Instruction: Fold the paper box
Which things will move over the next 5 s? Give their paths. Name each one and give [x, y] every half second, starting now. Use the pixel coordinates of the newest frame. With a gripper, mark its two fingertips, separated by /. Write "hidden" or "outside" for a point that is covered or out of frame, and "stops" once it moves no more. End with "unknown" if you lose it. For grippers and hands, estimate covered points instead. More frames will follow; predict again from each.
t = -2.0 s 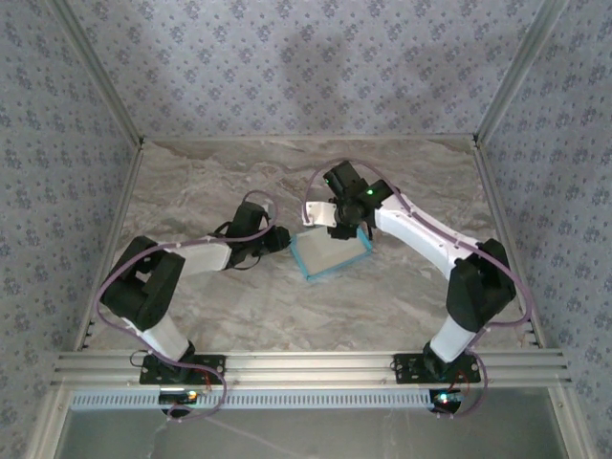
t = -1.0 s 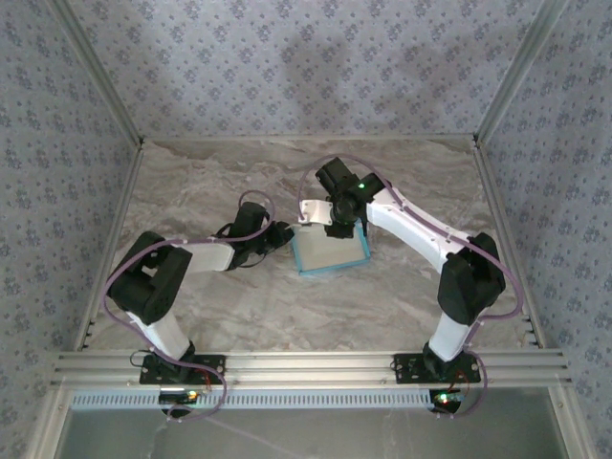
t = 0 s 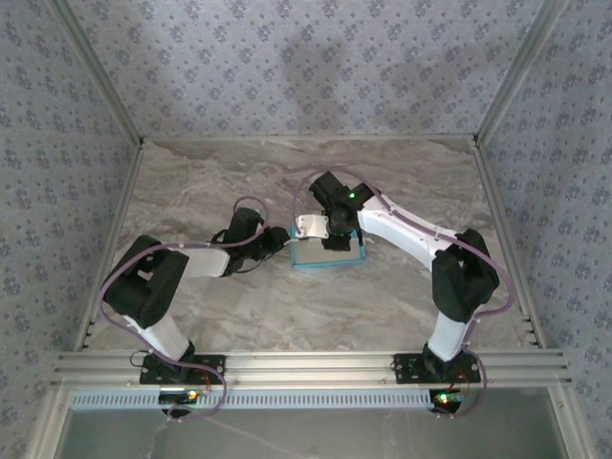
robot's left gripper: [284, 242]/[289, 238] [262, 227]/[270, 222] [287, 224]/[296, 222] [289, 241]/[297, 239] [283, 236]/[292, 235] [279, 226]/[289, 226] [276, 234]/[287, 231] [283, 239]/[292, 235] [285, 239]/[290, 235] [285, 240]/[288, 237] [277, 240]/[284, 235]
robot's right gripper: [328, 242]/[328, 240] [328, 256]/[328, 245] [326, 262]/[327, 249] [318, 258]/[321, 242] [355, 197]/[356, 197] [379, 213]/[385, 215] [359, 226]/[371, 233] [346, 232]/[357, 240] [345, 238]/[349, 243] [346, 240]/[346, 241] [350, 240]/[355, 244]

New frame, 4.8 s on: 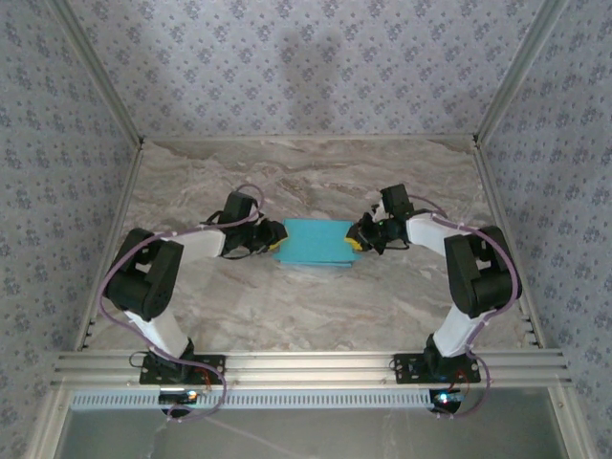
turquoise paper box: [317, 242] [323, 249] stops
robot's left gripper: [282, 240]/[287, 236] [275, 237]/[282, 233] [277, 236]/[286, 232] [276, 241]/[284, 237] [284, 252]/[291, 250] [280, 252]/[291, 249] [279, 232]/[291, 231] [273, 252]/[281, 250] [274, 244]/[282, 242] [280, 247]/[288, 245] [282, 245]/[286, 245]
robot's right gripper: [346, 240]/[348, 242] [353, 235]/[360, 241] [359, 234]/[365, 238] [356, 247]/[363, 250] [355, 251]/[362, 253] [354, 251]/[367, 254] [357, 240]/[374, 246] [351, 243]/[366, 250] stops

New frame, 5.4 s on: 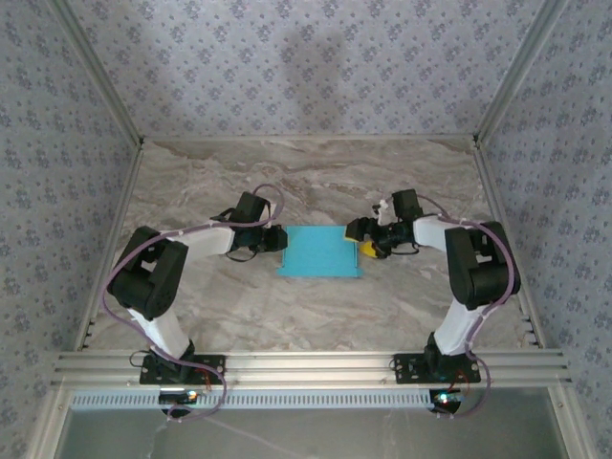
turquoise paper box: [320, 251] [313, 251] [313, 251] [314, 251] [313, 246] [311, 245] [313, 242] [316, 239] [316, 234] [315, 228] [315, 236]
robot's left gripper: [282, 244]/[285, 243] [278, 239]/[281, 239] [279, 239]/[281, 239] [279, 238]/[280, 238] [279, 235]/[280, 235] [271, 237]/[278, 237] [249, 208]/[272, 214] [291, 238]/[299, 272] [305, 237]/[305, 261] [307, 231]/[307, 240] [307, 231]/[306, 240]
robot's right gripper: [344, 237]/[359, 249] [338, 239]/[349, 253] [339, 230]/[347, 245] [349, 246]/[365, 258] [331, 236]/[344, 249] [336, 240]/[344, 248] [345, 237]/[349, 243] [348, 239]/[351, 245] [347, 235]/[349, 242] [347, 230]/[350, 242] [368, 224]/[377, 245]

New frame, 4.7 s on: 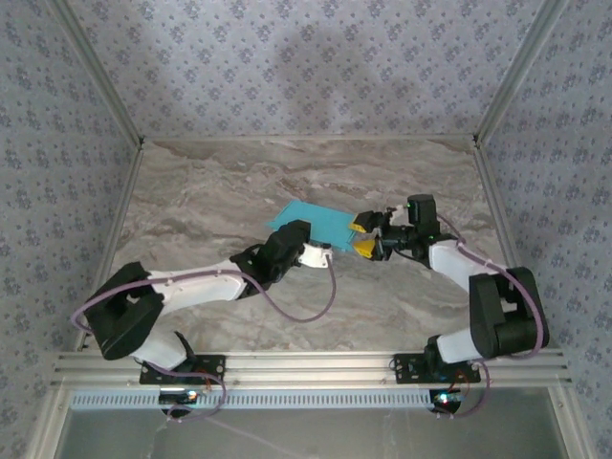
turquoise paper box: [315, 226] [316, 243] [311, 259] [310, 268] [309, 273] [310, 268] [310, 269] [310, 270] [308, 269] [305, 268] [303, 267]
robot's left gripper: [308, 226]/[307, 234] [306, 242]/[304, 253] [306, 269]/[305, 281] [305, 257]/[306, 276] [294, 269]/[295, 286] [302, 253]/[305, 271] [300, 254]/[303, 272] [298, 259]/[300, 276] stops
robot's right gripper: [349, 226]/[354, 244] [378, 225]/[390, 242] [379, 230]/[391, 240] [375, 235]/[384, 243] [355, 245]/[368, 251] [358, 246]/[375, 253] [355, 244]/[369, 249] [342, 247]/[357, 253] [341, 254]/[356, 261] [333, 256]/[348, 264] [340, 257]/[355, 265]

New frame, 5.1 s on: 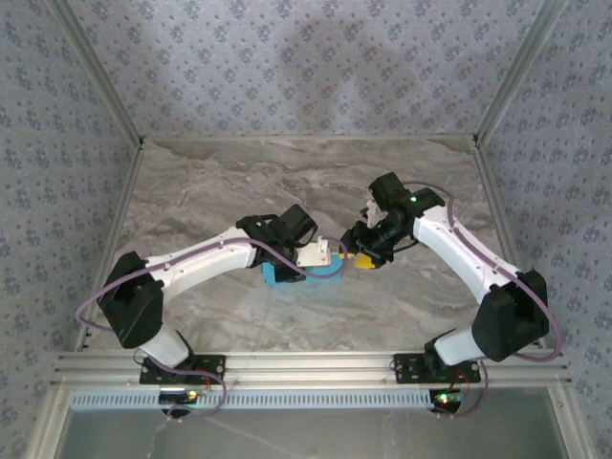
robot's right gripper: [341, 256]/[356, 264] [346, 245]/[361, 251] [341, 250]/[356, 255] [334, 253]/[348, 259] [332, 254]/[344, 262] [334, 257]/[343, 262] [338, 258]/[349, 262] [340, 256]/[352, 260] [339, 259]/[349, 263] [342, 264]/[351, 267] [343, 255]/[359, 260]

